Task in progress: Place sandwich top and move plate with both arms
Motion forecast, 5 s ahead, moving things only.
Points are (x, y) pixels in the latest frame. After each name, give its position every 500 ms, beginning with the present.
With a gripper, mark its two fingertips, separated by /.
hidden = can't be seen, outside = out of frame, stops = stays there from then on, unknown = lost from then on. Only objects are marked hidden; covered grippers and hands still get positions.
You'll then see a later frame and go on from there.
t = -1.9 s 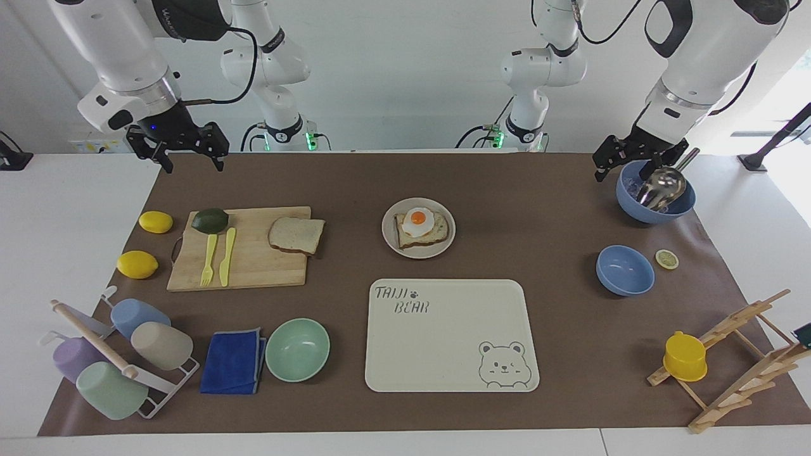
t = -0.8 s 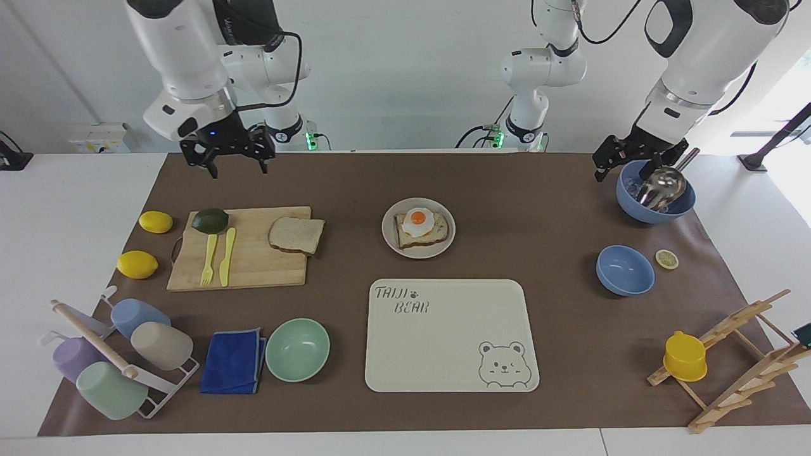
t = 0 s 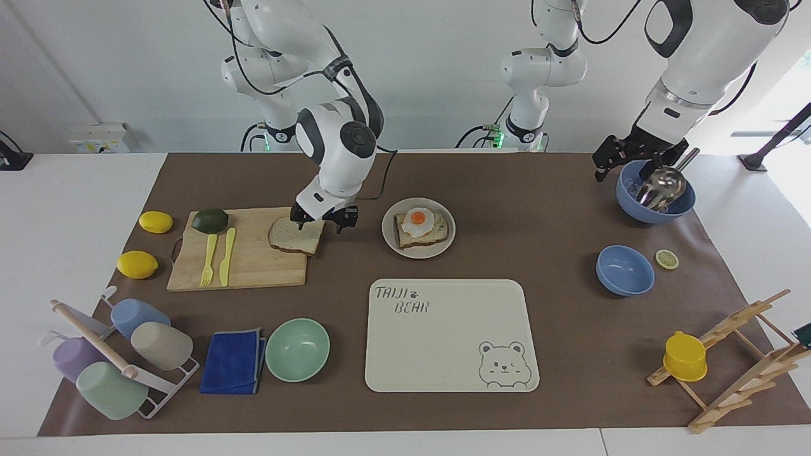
plain bread slice: (297, 234) (297, 234) (298, 234) (322, 229) (401, 214) (414, 220) (420, 225) stops
robot's left gripper: (602, 178)/(644, 176) (601, 178)/(643, 176) (600, 178)/(642, 175) (600, 178)/(642, 175) (600, 178)/(642, 175) (600, 178)/(642, 175) (599, 181)/(641, 179) (581, 188)/(620, 186) (500, 199)/(533, 199) (465, 214)/(492, 214) (452, 218)/(474, 219)
robot's right gripper: (301, 228)/(335, 231) (302, 234)/(333, 240) (299, 236)/(321, 240) (342, 222)/(346, 223) (421, 204)/(423, 204) (429, 212)/(431, 212) (433, 210)/(449, 207) (342, 203)/(383, 203) (229, 169)/(275, 168) (201, 173)/(247, 172) (191, 173)/(237, 173)

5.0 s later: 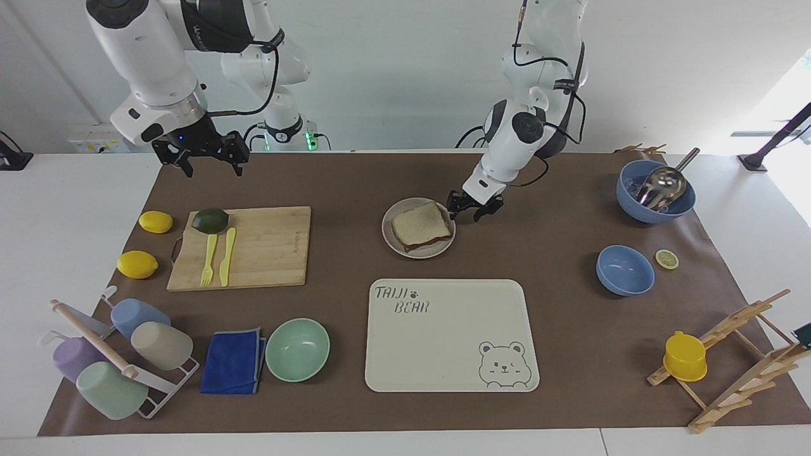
plain bread slice: (421, 225) (421, 225) (421, 225) (420, 223) (430, 239) (460, 294) (464, 329) stops
round beige plate: (418, 228) (418, 228) (418, 228) (418, 224) (427, 240) (454, 291) (457, 327) stops
bread slice with fried egg: (422, 228) (422, 228) (422, 228) (421, 226) (430, 240) (458, 293) (461, 327) stops
robot's left gripper: (453, 218)/(475, 219) (447, 220)/(467, 222) (449, 222)/(460, 223) (452, 223)/(453, 223) (467, 227)/(468, 227) (494, 283)/(495, 283) (497, 316)/(498, 316) (508, 318)/(525, 315) (589, 247)/(626, 242) (603, 184)/(643, 179) (590, 187)/(630, 184)
robot's right gripper: (192, 173)/(238, 173) (174, 175)/(220, 176) (166, 176)/(212, 177) stops

